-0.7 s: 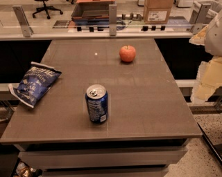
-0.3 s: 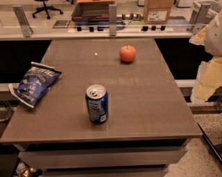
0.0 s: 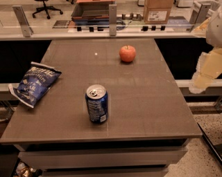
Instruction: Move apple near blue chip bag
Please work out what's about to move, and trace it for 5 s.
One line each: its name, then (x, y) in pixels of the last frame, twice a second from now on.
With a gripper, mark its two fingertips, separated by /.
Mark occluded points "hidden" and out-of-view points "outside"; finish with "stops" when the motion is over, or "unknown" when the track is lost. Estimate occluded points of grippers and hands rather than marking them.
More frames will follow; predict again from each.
robot gripper: (194, 91)/(192, 34) (181, 72)/(186, 23) (166, 65)/(177, 23) (152, 65)/(167, 30) (144, 63)/(158, 34) (138, 60)/(151, 35) (133, 60)/(146, 36) (126, 61)/(142, 39) (122, 62)/(139, 40) (120, 62)/(136, 42) (121, 60)/(127, 49)

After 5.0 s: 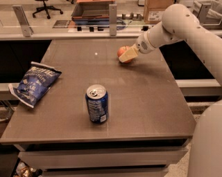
red apple: (126, 55) (125, 54) (124, 54) (121, 53) (112, 49) (96, 54) (82, 61) (74, 72) (69, 78) (67, 81) (66, 81)
robot gripper: (121, 60)/(127, 49) (120, 60)/(127, 49) (119, 60)/(125, 49) (116, 59)/(123, 47) (108, 56)/(114, 44) (91, 60)/(98, 48) (77, 68)/(84, 55) (69, 80)/(76, 66) (64, 87)/(71, 72) (62, 91)/(69, 75) (61, 91)/(68, 75)

